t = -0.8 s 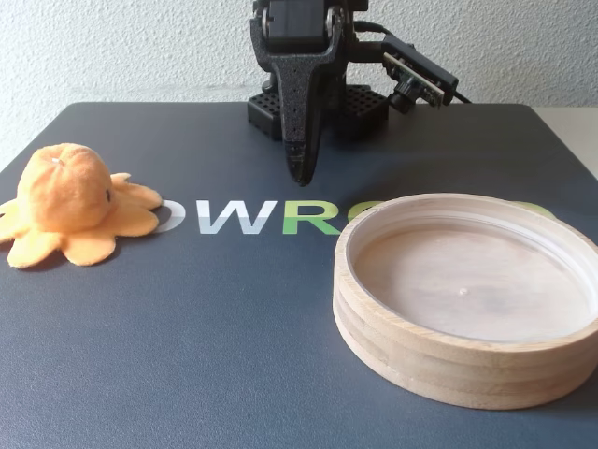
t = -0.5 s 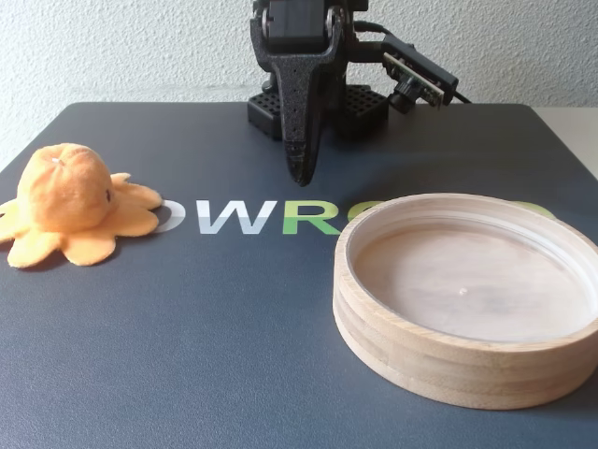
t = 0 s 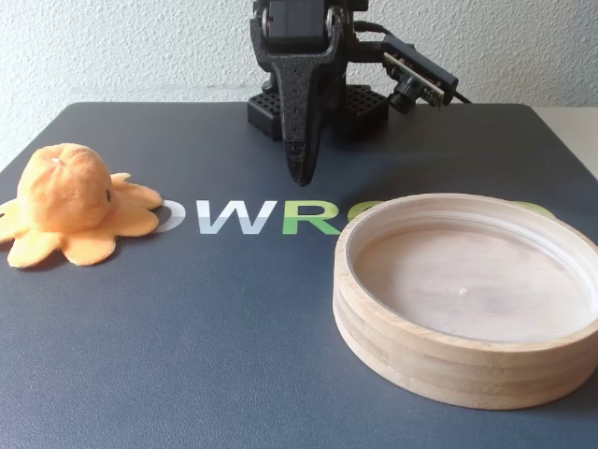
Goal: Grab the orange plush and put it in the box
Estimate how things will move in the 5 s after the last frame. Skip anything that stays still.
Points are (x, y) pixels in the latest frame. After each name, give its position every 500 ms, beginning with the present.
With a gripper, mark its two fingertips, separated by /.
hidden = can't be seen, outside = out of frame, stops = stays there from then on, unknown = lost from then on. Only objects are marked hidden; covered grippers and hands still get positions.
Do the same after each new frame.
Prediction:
orange octopus plush: (76, 205) (76, 205) (76, 205) (76, 205) (76, 205) (75, 205) (88, 201) (198, 128) (391, 11) (406, 22) (436, 133)
black robot gripper: (302, 185)/(306, 182) (308, 161)/(313, 157) (246, 107)/(260, 105) (167, 77)/(209, 83) (63, 86)/(161, 109) (0, 135)/(126, 154) (34, 197)/(115, 195) (177, 131)/(201, 129) (385, 24)/(397, 23) (401, 44)/(411, 39) (412, 24)/(440, 72)

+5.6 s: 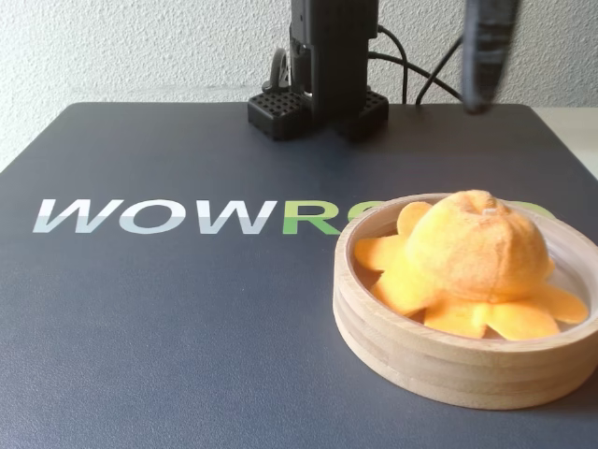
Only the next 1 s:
black robot gripper: (425, 0)/(475, 111) (320, 61)/(348, 93) (271, 98)/(289, 98)

